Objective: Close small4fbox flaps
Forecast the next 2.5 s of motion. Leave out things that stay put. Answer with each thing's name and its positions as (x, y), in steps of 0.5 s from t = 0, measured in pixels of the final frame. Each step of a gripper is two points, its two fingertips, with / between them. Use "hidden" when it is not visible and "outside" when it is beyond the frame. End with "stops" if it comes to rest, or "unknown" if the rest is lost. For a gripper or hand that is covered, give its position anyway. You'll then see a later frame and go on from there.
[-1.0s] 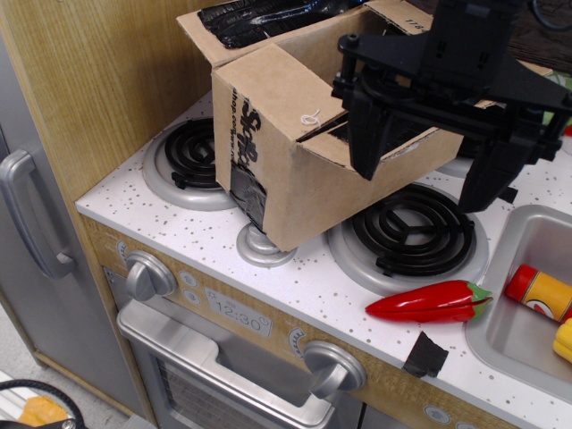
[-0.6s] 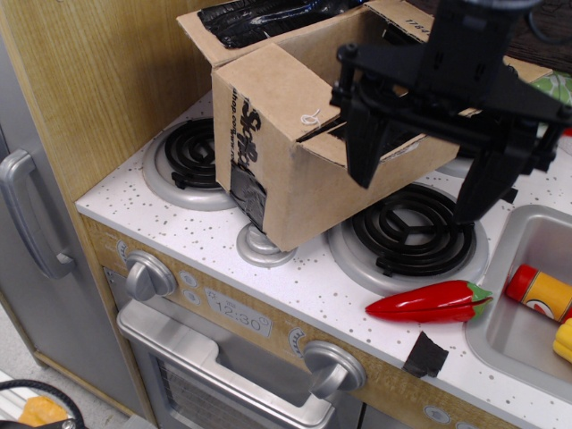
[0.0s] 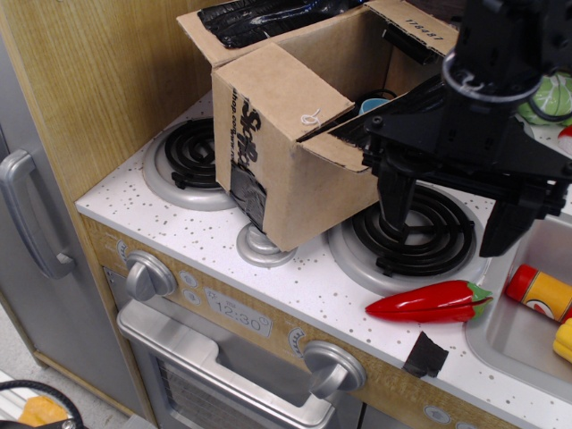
black robot gripper: (396, 229)/(487, 256) (392, 200)/(470, 236) (396, 137)/(467, 179) (395, 86)/(458, 132) (369, 81)/(427, 122) (343, 77)/(396, 112)

